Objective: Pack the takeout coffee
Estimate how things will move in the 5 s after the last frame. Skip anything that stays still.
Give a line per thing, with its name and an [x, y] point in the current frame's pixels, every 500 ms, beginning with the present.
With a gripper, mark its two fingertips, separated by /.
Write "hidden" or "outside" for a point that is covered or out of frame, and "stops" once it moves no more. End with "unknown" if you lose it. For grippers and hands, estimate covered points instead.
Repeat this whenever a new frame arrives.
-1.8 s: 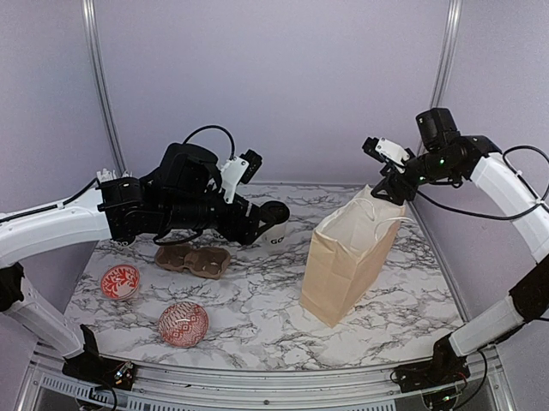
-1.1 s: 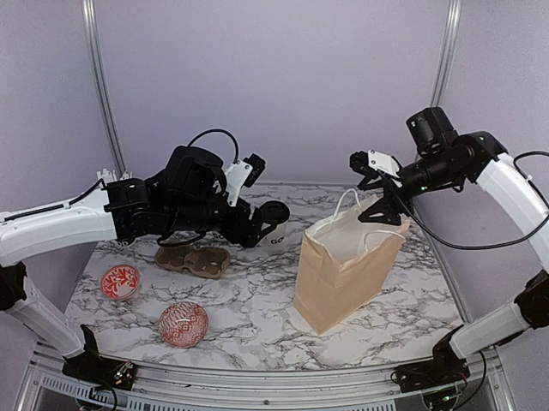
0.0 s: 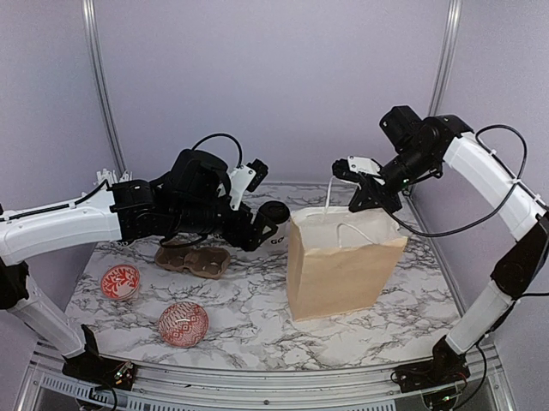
brown paper bag: [341, 261] [346, 240] [344, 247] [342, 249] [340, 249] [340, 248] [340, 249] [339, 249] [337, 250] [337, 250] [338, 254]
cardboard cup carrier: [193, 259] [193, 259] [193, 259] [195, 261] [204, 268] [202, 271] [204, 271] [204, 272] [202, 272] [200, 269] [212, 209]
robot's left gripper: [249, 212]/[275, 230] [211, 199]/[238, 213] [193, 250]/[199, 254] [208, 263]/[214, 266] [208, 288]/[212, 290] [197, 261]/[212, 267] [194, 256]/[209, 259] [192, 262]/[206, 264] [192, 266]/[208, 267] [194, 264]/[205, 265] [204, 200]/[216, 202]
robot's right gripper: [352, 209]/[352, 209] [365, 198]/[365, 198] [364, 210]/[364, 210] [366, 212]/[366, 212] [366, 213]/[366, 213] [363, 212]/[363, 212] [363, 213]/[363, 213] [363, 214]/[363, 214] stops

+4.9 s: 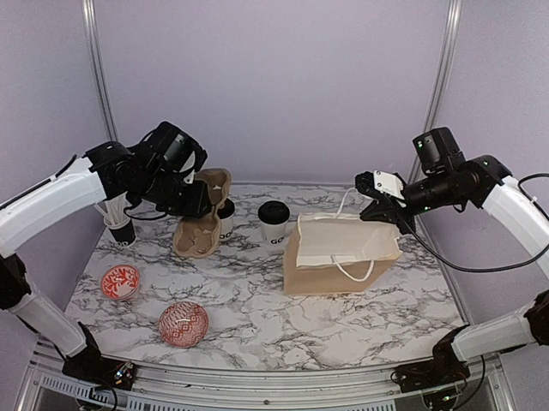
brown paper bag: [339, 253] [335, 260] [326, 263] [321, 264] [321, 264] [310, 267] [294, 270] [282, 264] [270, 257] [262, 255] [260, 256]
cardboard cup carrier: [202, 213] [271, 178] [325, 190] [349, 212] [328, 234] [315, 247] [307, 254] [295, 241] [281, 228] [271, 221] [269, 220]
robot's left gripper: [199, 209]/[210, 210] [259, 166]/[267, 173] [341, 186]/[346, 199] [349, 203]/[353, 217] [320, 225]/[324, 239] [310, 241]/[313, 254] [306, 248]/[310, 261] [296, 238]/[301, 249] [285, 225]/[292, 234] [264, 216]/[273, 223] [265, 219]/[274, 225]
robot's right gripper: [362, 217]/[362, 217] [354, 221]/[354, 221] [349, 220]/[349, 220] [348, 223]/[348, 223] [345, 222]/[345, 221] [342, 215]/[341, 213] [343, 205]/[340, 194] [347, 203]/[346, 193] [341, 223]/[340, 212] [339, 238]/[333, 217] [307, 233]/[304, 221]

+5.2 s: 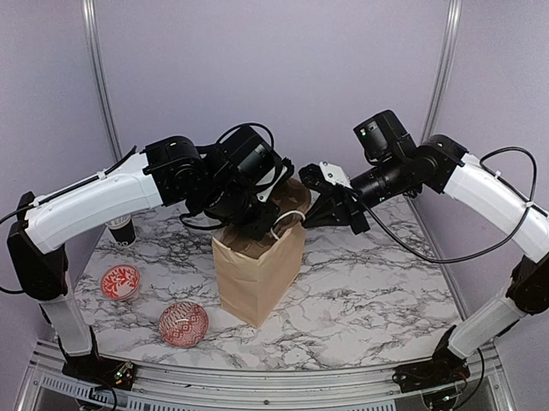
brown paper bag: [260, 256] [262, 276] [266, 285] [272, 284] [273, 281] [264, 274] [253, 264] [253, 261] [253, 261] [261, 264] [282, 284]
cardboard cup carrier: [269, 220] [263, 246] [268, 270] [273, 292] hidden hidden hidden hidden hidden hidden [269, 293]
robot's left gripper: [264, 220]/[274, 226] [260, 244]/[269, 251] [270, 267]/[278, 274] [280, 277]/[287, 285] [280, 275]/[289, 286] [287, 239]/[304, 257] [292, 217]/[310, 234] [257, 159]/[280, 178] [235, 187]/[258, 212] [268, 186]/[268, 187] [324, 226]/[324, 226]
robot's right gripper: [303, 225]/[303, 224] [322, 217]/[322, 217] [344, 236]/[332, 211] [356, 217]/[349, 195] [354, 217]/[348, 195] [351, 218]/[344, 197] [350, 221]/[344, 201] [349, 223]/[342, 202] [349, 223]/[342, 202] [350, 224]/[344, 205] [360, 200]/[362, 187]

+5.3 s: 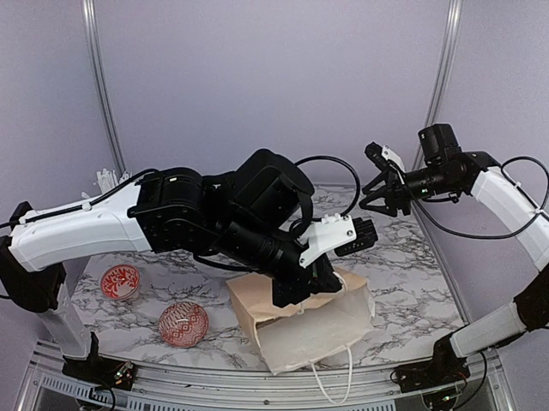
brown paper bag: [301, 318] [296, 290] [280, 258] [278, 255] [286, 237] [292, 231] [291, 244] [291, 253] stops
cardboard cup carrier: [280, 313] [280, 297] hidden hidden hidden hidden hidden hidden hidden hidden hidden
robot's left gripper: [338, 286]/[338, 287] [330, 284]/[330, 284] [292, 189]/[292, 189] [287, 183]/[287, 183] [291, 169]/[291, 169] [289, 136]/[289, 137] [271, 155]/[294, 175] [200, 140]/[234, 159] [204, 184]/[230, 192] [205, 194]/[231, 202] [207, 198]/[230, 204]
robot's right gripper: [361, 205]/[364, 192] [360, 204]/[362, 192] [362, 235]/[353, 201] [315, 247]/[304, 213] [285, 204]/[285, 204] [289, 169]/[289, 169] [299, 206]/[295, 173] [346, 185]/[348, 158] [362, 200]/[369, 179] stops

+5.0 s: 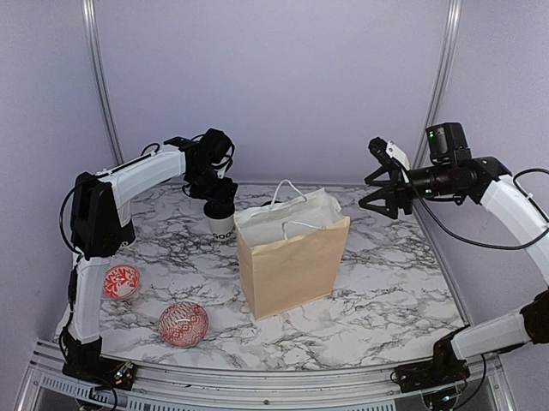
brown paper bag: [291, 253] [291, 253] [291, 253] [291, 253] [291, 253] [290, 244] [294, 232] [298, 225] stops
white coffee cup with black lid: [220, 219] [219, 220] [213, 219] [210, 223] [214, 235] [212, 249] [228, 280] [263, 311] [290, 321] stops
robot's left gripper: [207, 198]/[230, 204] [208, 202]/[229, 207] [200, 199]/[222, 205] [197, 206]/[220, 213] [198, 205]/[221, 213] [196, 219]/[219, 229] [211, 247]/[234, 262] [266, 286]/[286, 308] [284, 294]/[303, 316] [287, 291]/[310, 323] [222, 195]/[257, 225]
robot's right gripper: [361, 203]/[367, 182] [360, 205]/[366, 185] [360, 207]/[365, 186] [344, 183]/[346, 161] [307, 214]/[301, 190] [293, 201]/[293, 200] [311, 182]/[311, 182] [316, 178]/[318, 163] [350, 182]/[352, 161] [354, 221]/[352, 198] [337, 302]/[317, 262]

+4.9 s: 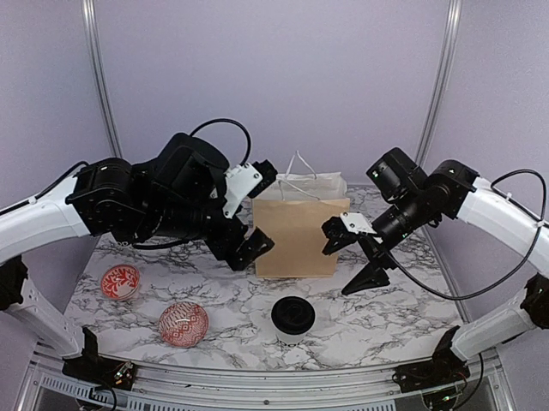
brown paper bag: [298, 225] [298, 225] [298, 225] [298, 225] [298, 225] [298, 225] [298, 225] [298, 226] [300, 230] [302, 235] [306, 238]
white coffee cup with black lid: [293, 320] [293, 320] [293, 321] [295, 322] [302, 320] [343, 314] [363, 293] [377, 242] [367, 210] [348, 200] [342, 223]
robot's left gripper: [240, 211]/[272, 246] [190, 191]/[229, 208] [185, 195]/[223, 211] [185, 198]/[223, 213] [213, 161]/[250, 179] [268, 156]/[291, 182] [287, 158]/[300, 178] [288, 177]/[293, 186] [288, 183]/[288, 183] [298, 195]/[298, 195] [300, 196]/[301, 197]
robot's right gripper: [344, 291]/[326, 253] [309, 322]/[291, 287] [301, 329]/[284, 298] [304, 330]/[287, 302] [309, 328]/[293, 302] [356, 315]/[345, 288] [375, 294]/[370, 267] [394, 245]/[394, 222] [391, 181]/[394, 155] [365, 211]/[362, 180] [364, 226]/[361, 192]

